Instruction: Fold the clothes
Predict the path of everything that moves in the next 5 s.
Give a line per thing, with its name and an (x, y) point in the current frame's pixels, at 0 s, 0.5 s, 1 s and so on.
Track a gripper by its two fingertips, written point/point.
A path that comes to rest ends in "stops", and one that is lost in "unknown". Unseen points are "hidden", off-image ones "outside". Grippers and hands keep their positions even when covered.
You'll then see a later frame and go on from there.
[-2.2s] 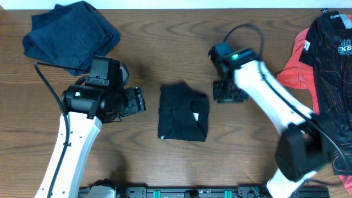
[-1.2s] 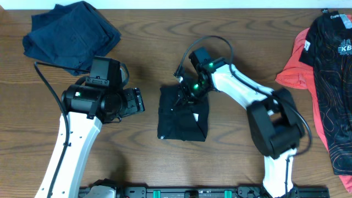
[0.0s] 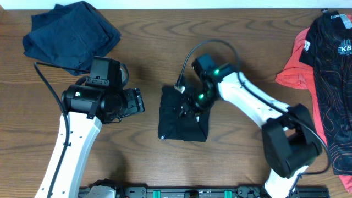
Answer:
folded black shirt: (184, 113) (185, 114) (186, 114) (188, 114) (188, 114) (188, 114) (189, 114) (191, 113) (187, 98) (174, 63) (130, 35)
robot's left gripper: (121, 108)/(143, 103) (122, 106)/(143, 101) (125, 106)/(146, 101) (126, 106)/(147, 101) (133, 101)/(153, 98) (149, 107)/(165, 105) (162, 116)/(173, 113) (170, 113)/(180, 111) (181, 103)/(182, 104) (156, 61)/(158, 62) (109, 33)/(111, 33)
robot's right gripper: (176, 121)/(178, 121) (189, 134)/(191, 134) (190, 103)/(197, 102) (193, 117)/(196, 118) (207, 103)/(221, 105) (214, 108)/(231, 108) (211, 109)/(228, 109) (211, 109)/(227, 108) (211, 110)/(228, 109) (218, 116)/(236, 115) (219, 118)/(239, 118)

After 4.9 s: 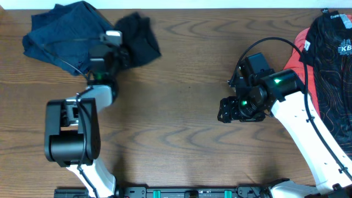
folded black shirt: (137, 41) (101, 11) (80, 22) (73, 26) (71, 28) (71, 28) (71, 28) stops
robot's left gripper: (119, 41)/(121, 41) (80, 3)/(82, 3) (65, 27)/(67, 26) (43, 42)/(55, 34) (25, 34)/(45, 20) (47, 18)/(49, 16) (53, 37)/(69, 27) (41, 9)/(67, 0) (65, 78)/(96, 71) (91, 134)/(122, 133) (92, 134)/(122, 132)
robot's right gripper: (219, 118)/(239, 118) (219, 118)/(239, 118) (219, 119)/(240, 119) (220, 120)/(240, 121) (220, 120)/(241, 121) (219, 119)/(240, 120) (221, 122)/(241, 124) (225, 118)/(242, 118) (238, 123)/(254, 121) (247, 131)/(276, 127) (248, 116)/(278, 116)

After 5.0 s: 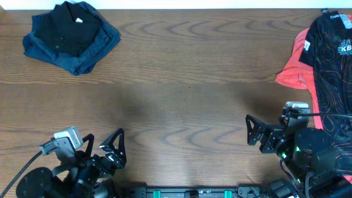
robot's left gripper: (92, 134)/(122, 132) (92, 134)/(122, 132) (92, 134)/(122, 132) (92, 134)/(122, 132) (92, 134)/(122, 132) (92, 134)/(122, 132) (92, 134)/(122, 132) (92, 134)/(122, 132) (106, 125)/(134, 131) (105, 116)/(128, 115) (94, 115)/(120, 112)
robot's right gripper: (248, 116)/(278, 116) (249, 124)/(279, 128) (256, 111)/(283, 118) (260, 103)/(286, 104) (256, 108)/(286, 104) (256, 112)/(286, 108) stops

